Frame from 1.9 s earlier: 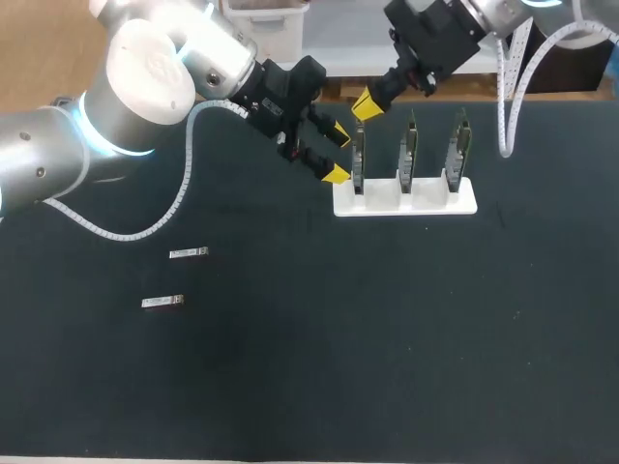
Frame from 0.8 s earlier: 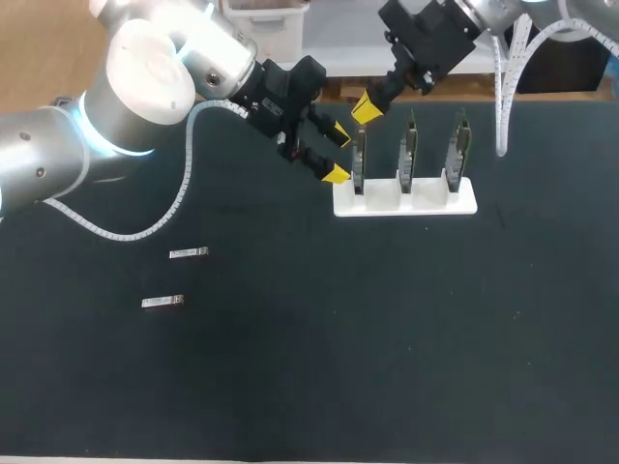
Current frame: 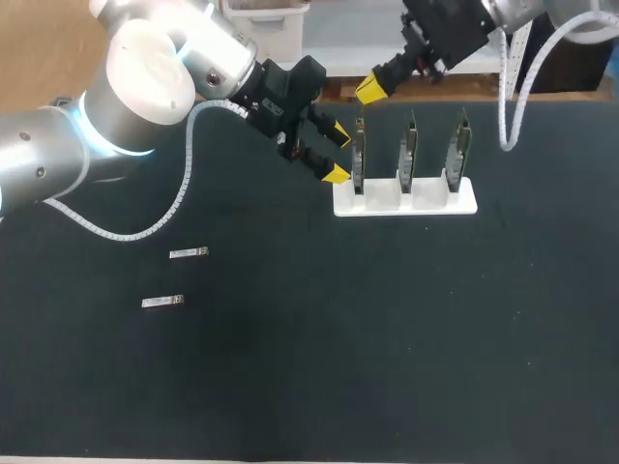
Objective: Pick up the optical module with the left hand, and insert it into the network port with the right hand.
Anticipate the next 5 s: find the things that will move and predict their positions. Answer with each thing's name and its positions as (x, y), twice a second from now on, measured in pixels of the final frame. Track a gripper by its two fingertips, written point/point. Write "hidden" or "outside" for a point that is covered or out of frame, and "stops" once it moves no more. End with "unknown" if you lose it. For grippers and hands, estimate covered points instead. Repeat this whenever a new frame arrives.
robot's left gripper: (345, 144)/(344, 179) (345, 144)/(344, 179) (345, 144)/(344, 179) (345, 144)/(344, 179) (345, 144)/(344, 179) (345, 144)/(344, 179) (345, 144)/(344, 179) (345, 145)/(344, 180) (308, 148)/(308, 183) (243, 165)/(243, 204) (195, 195)/(197, 237)
robot's right gripper: (360, 98)/(360, 98) (400, 95)/(400, 95) (418, 109)/(418, 109) (435, 115)/(435, 115) (441, 112)/(441, 112) (439, 113)/(439, 113) (439, 115)/(437, 112) (444, 126)/(432, 101) stops

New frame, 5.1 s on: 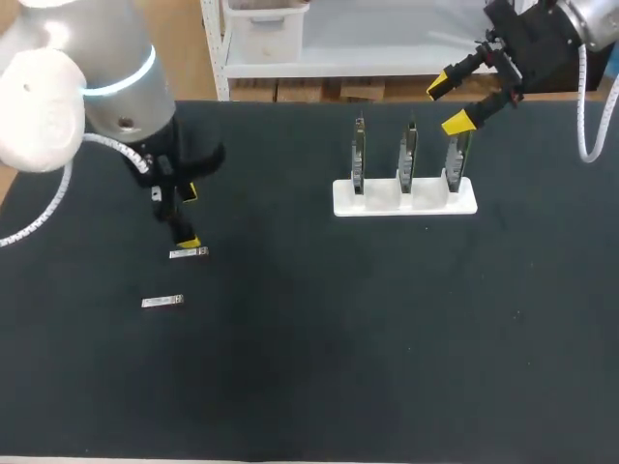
silver optical module: (189, 252) (189, 252) (189, 252) (189, 252) (189, 253) (193, 248) (211, 209) (247, 146) (290, 110) (332, 74) (372, 67)
robot's left gripper: (189, 201)/(191, 244) (172, 220)/(175, 264) (179, 235)/(181, 279) (177, 240)/(178, 283) (178, 248)/(179, 278) (178, 255)/(178, 262) (198, 216)/(199, 222) (233, 148)/(235, 153) (273, 94)/(276, 99) (325, 70)/(328, 74) (368, 79)/(370, 83)

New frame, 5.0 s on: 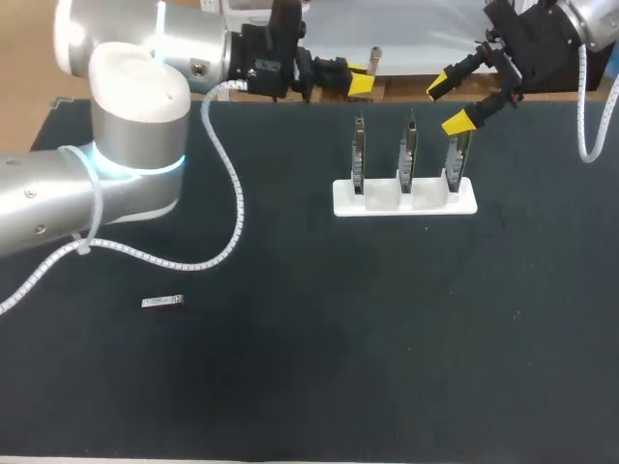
silver optical module: (372, 67) (393, 74) (411, 78) (419, 77) (419, 83) (418, 87) (417, 91) (418, 95) stops
robot's left gripper: (368, 79)/(370, 83) (390, 86)/(391, 91) (408, 87)/(409, 93) (417, 87)/(418, 92) (418, 94)/(419, 99) (418, 98)/(419, 102) (416, 102)/(417, 106) (417, 105)/(417, 109) stops
robot's right gripper: (445, 129)/(431, 98) (445, 129)/(431, 98) (445, 129)/(431, 98) (445, 129)/(431, 98) (445, 129)/(431, 98) (445, 129)/(431, 98) (445, 129)/(431, 98) (445, 129)/(431, 98) (445, 129)/(431, 98) (445, 129)/(431, 98) (446, 114)/(434, 83)

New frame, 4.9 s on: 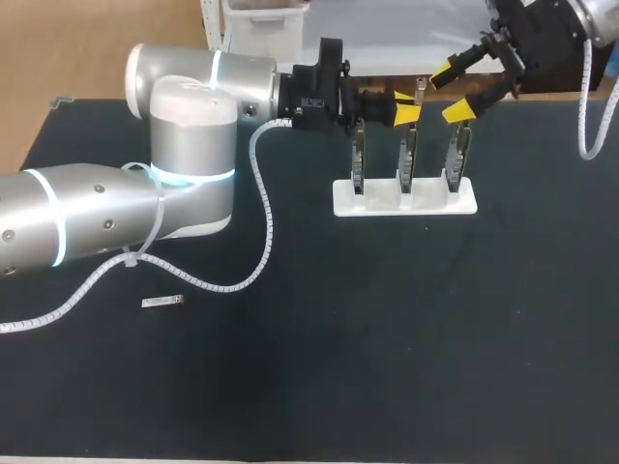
robot's left gripper: (417, 109)/(418, 113) (417, 109)/(417, 113) (417, 109)/(418, 113) (417, 109)/(418, 113) (417, 109)/(418, 113) (417, 109)/(418, 113) (417, 110)/(418, 114) (413, 99)/(418, 123) (396, 101)/(405, 133) (393, 111)/(401, 145) (393, 117)/(401, 149)
robot's right gripper: (445, 117)/(433, 86) (444, 107)/(430, 74) (435, 108)/(420, 76) (427, 104)/(414, 73) (423, 105)/(410, 74) (420, 99)/(413, 82) (417, 93)/(415, 88) stops

